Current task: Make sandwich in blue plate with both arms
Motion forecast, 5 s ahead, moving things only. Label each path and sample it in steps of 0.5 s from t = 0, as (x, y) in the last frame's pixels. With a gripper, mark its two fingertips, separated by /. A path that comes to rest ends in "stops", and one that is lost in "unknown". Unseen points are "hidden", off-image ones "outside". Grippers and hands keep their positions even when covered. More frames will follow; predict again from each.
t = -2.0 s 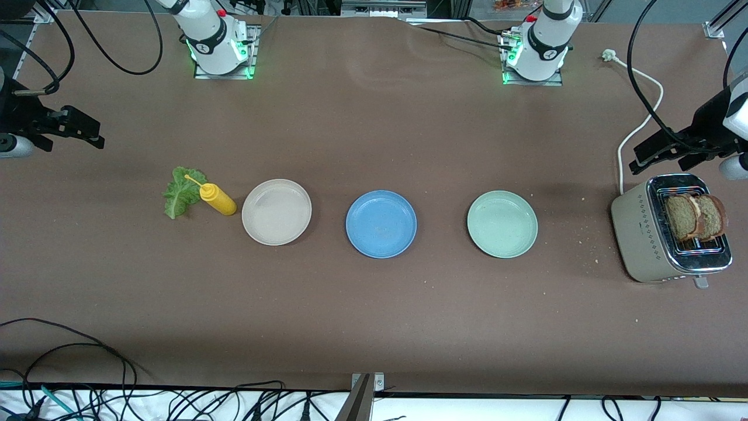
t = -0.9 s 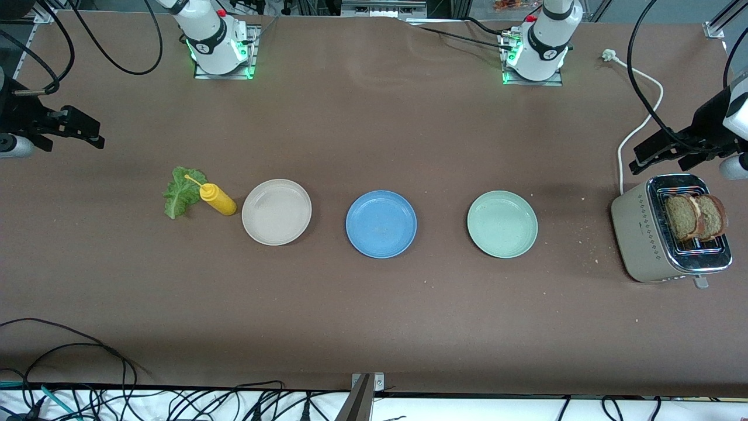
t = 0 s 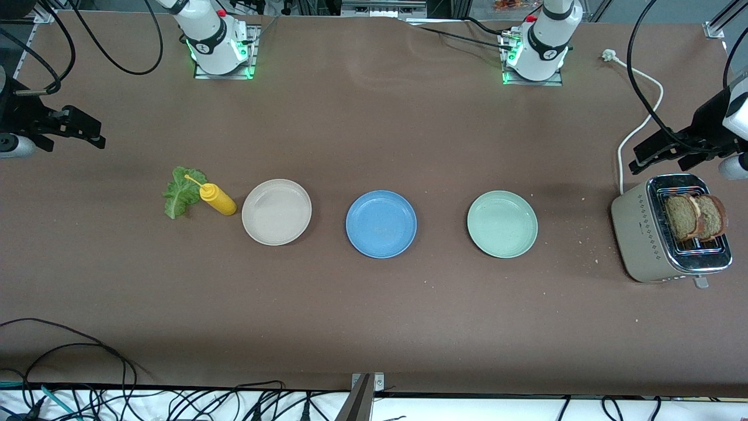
robot's left gripper: (633, 169)/(678, 166) (633, 169)/(678, 166) (633, 169)/(679, 166) (639, 170)/(686, 166) (649, 171)/(697, 166) (648, 170)/(695, 165) (647, 170)/(695, 165) (650, 170)/(697, 164) (672, 173)/(720, 164) (701, 188)/(746, 181) (697, 209)/(736, 202)

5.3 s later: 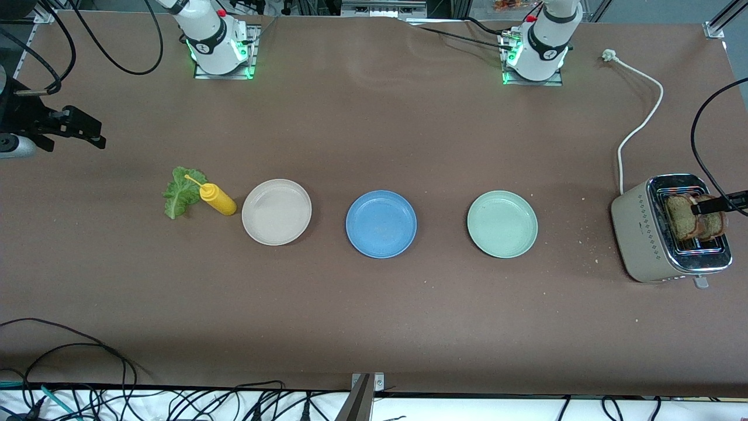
bread slice: (679, 218) (679, 218) (679, 218) (678, 218) (684, 216) (697, 203) (663, 186) (543, 188) (442, 205) (393, 218) (377, 224)
robot's left gripper: (695, 210)/(732, 203) (682, 220)/(717, 215) (674, 222)/(706, 217) (676, 221)/(689, 219) (685, 222)/(691, 222) (734, 195)/(739, 195) (678, 181)/(682, 181) (554, 186)/(558, 185) (448, 201)/(450, 200) (393, 213)/(396, 211) (381, 217)/(384, 216)

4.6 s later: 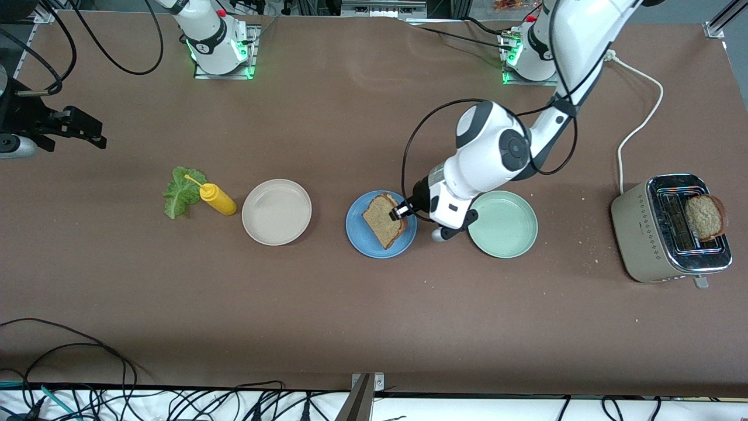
bread slice: (385, 221) (375, 224) (371, 229) (369, 232) (369, 231) (368, 227) (373, 227) (379, 225) stops
robot's left gripper: (390, 215)/(393, 214) (379, 219)/(382, 218) (375, 227)/(377, 225) (374, 228)/(376, 226) (372, 224)/(375, 223) (372, 221)/(374, 220) (369, 224)/(380, 218) (376, 223)/(400, 208) (391, 215)/(416, 199) (457, 223)/(486, 205) (533, 229)/(567, 214)

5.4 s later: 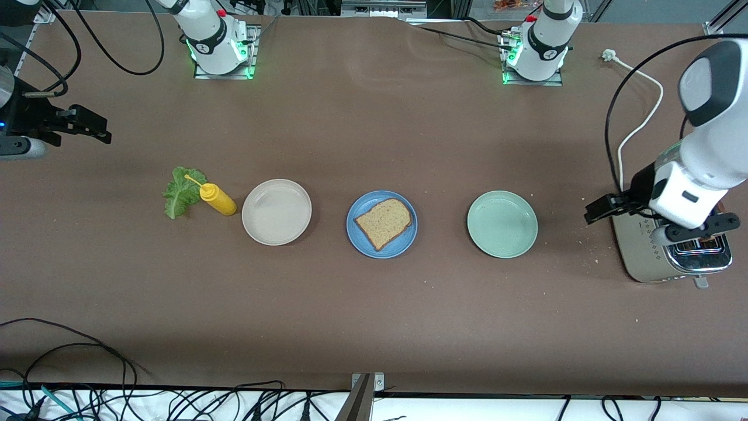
green lettuce leaf: (183, 192) (183, 192) (183, 192) (183, 192) (182, 192) (178, 193) (174, 195) (170, 196) (145, 196) (180, 194) (254, 193)
robot's left gripper: (588, 218)/(627, 210) (609, 207)/(650, 202) (620, 203)/(663, 198) (618, 202)/(662, 198) (610, 199)/(654, 196) stops
robot's right gripper: (61, 141)/(108, 139) (95, 161)/(135, 159) (116, 196)/(152, 196) (142, 195)/(173, 196) (151, 194)/(179, 197) (161, 197)/(174, 198) (168, 197)/(170, 198) (157, 202)/(159, 202) (124, 204)/(126, 204) (142, 200)/(144, 200) (232, 197)/(234, 197)

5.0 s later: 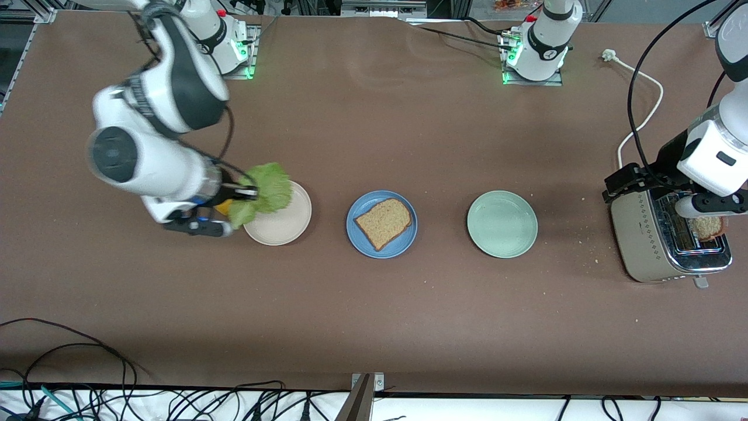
green lettuce leaf: (261, 193) (340, 200) (389, 205) stops
robot's left gripper: (606, 198)/(651, 195) (608, 198)/(652, 195) (608, 198)/(652, 195) (605, 197)/(650, 195) (605, 197)/(650, 195) (605, 197)/(650, 195) (606, 197)/(650, 195) (606, 197)/(651, 195) (608, 198)/(652, 195) (625, 200)/(670, 196) (650, 202)/(696, 197)
robot's right gripper: (242, 197)/(244, 197) (328, 203)/(330, 204) (378, 205)/(380, 206) (367, 206)/(385, 215) (324, 212)/(355, 224) (238, 210)/(276, 215) (168, 181)/(207, 180) (186, 172)/(219, 170) (181, 163)/(215, 160) (151, 158)/(185, 151) (130, 166)/(156, 150)

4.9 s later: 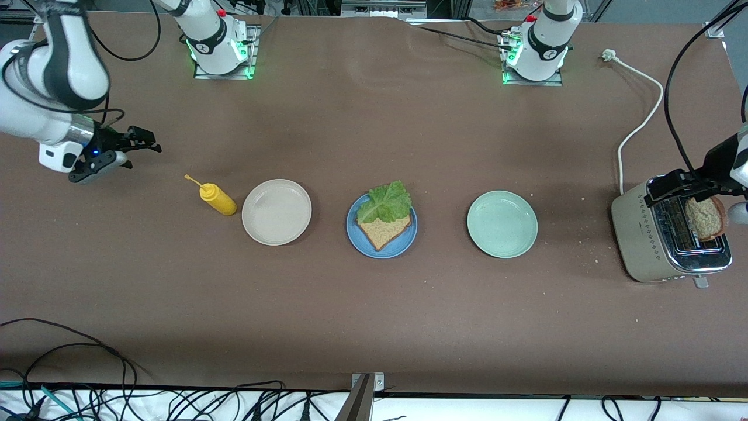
bread slice: (701, 218) (701, 218) (701, 218) (701, 218) (701, 218) (701, 218) (701, 218) (701, 218) (708, 219) (724, 216) (742, 206)
yellow mustard bottle: (216, 198) (216, 198) (216, 198) (216, 198) (216, 198) (216, 198) (210, 204) (199, 224) (217, 240) (256, 230) (276, 207)
robot's left gripper: (648, 202)/(693, 197) (665, 204)/(709, 200) (704, 203)/(747, 197) (720, 205)/outside (729, 214)/outside (718, 221)/outside (702, 225)/(732, 216) (706, 222)/(717, 219) (711, 224)/(716, 223) (740, 220)/(745, 219) outside
robot's right gripper: (130, 165)/(158, 150) (141, 180)/(155, 155) (167, 189)/(173, 159) (188, 203)/(192, 173) (206, 215)/(209, 184) (226, 217)/(227, 189) (227, 210)/(228, 199) (204, 226)/(205, 219) (219, 243)/(220, 240) (252, 231)/(253, 228) (287, 215)/(288, 211)

